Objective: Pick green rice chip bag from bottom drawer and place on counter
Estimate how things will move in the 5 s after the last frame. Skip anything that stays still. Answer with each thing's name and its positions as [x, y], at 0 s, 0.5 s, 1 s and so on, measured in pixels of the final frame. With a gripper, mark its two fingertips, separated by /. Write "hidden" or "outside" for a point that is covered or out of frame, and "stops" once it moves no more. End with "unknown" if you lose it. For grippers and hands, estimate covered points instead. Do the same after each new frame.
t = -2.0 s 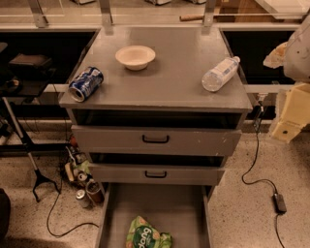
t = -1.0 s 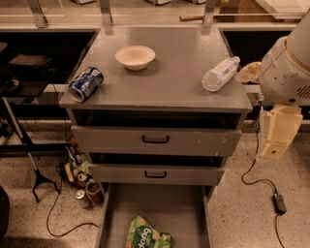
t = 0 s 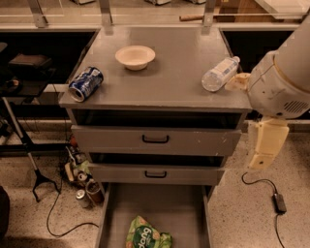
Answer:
robot gripper with yellow fingers: [225, 87]/[255, 170] [201, 110]/[218, 187] [178, 132]/[181, 205] [176, 135]/[180, 206] [175, 145]/[179, 211] [174, 169]/[172, 230] [167, 190]/[161, 246] [155, 200]/[147, 246] [148, 199]/[131, 240] stops

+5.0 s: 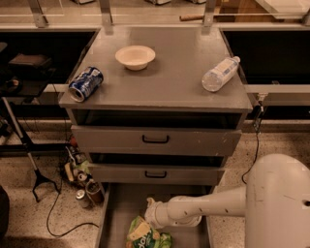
robot gripper with yellow fingers: [148, 199]/[130, 238] [150, 199]/[137, 239] [150, 201]/[139, 242] [149, 204]/[139, 244] [147, 204]/[139, 245] [147, 204]/[139, 244] [149, 204]/[140, 244] [150, 205]/[142, 245] [151, 207]/[144, 246] [151, 210]/[146, 246] [151, 214]/[147, 246]

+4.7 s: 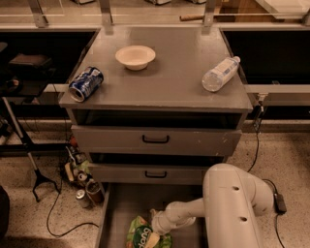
green rice chip bag: [148, 237] [148, 237] [148, 237] [151, 232] [154, 226] [158, 218] [167, 209] [178, 202] [190, 198] [200, 192] [205, 185]
robot gripper with yellow fingers: [152, 211]/[147, 246] [151, 216]/[147, 246] [151, 221]/[147, 245] [153, 218]/[149, 238] [155, 214]/[151, 231] [159, 206]/[155, 221] [168, 195]/[163, 211] [177, 188]/[173, 204] [187, 183]/[184, 200] [195, 177]/[193, 195] [201, 169]/[198, 188]

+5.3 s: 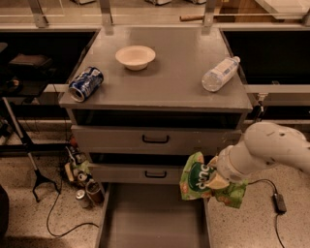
green rice chip bag: [212, 182] [232, 170] [237, 148] [236, 121] [234, 94] [226, 82] [217, 76] [192, 67] [171, 62] [158, 60] [159, 64]
robot gripper with yellow fingers: [208, 166]/[205, 185] [228, 155]/[225, 175] [234, 133]/[231, 155] [234, 105]/[229, 129] [233, 77]/[227, 103] [224, 63]/[218, 91] [216, 56]/[209, 85] [191, 48]/[185, 77] [169, 43]/[164, 72] [156, 42]/[152, 69] [157, 45]/[151, 70]

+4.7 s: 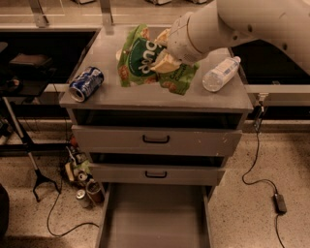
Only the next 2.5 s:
green rice chip bag: [158, 61] [160, 65] [160, 71] [160, 77] stops
robot gripper with yellow fingers: [155, 43]/[151, 69] [157, 46]/[151, 71] [158, 49]/[152, 74] [158, 51]/[153, 77] [163, 49]/[154, 85] [168, 46]/[154, 91]

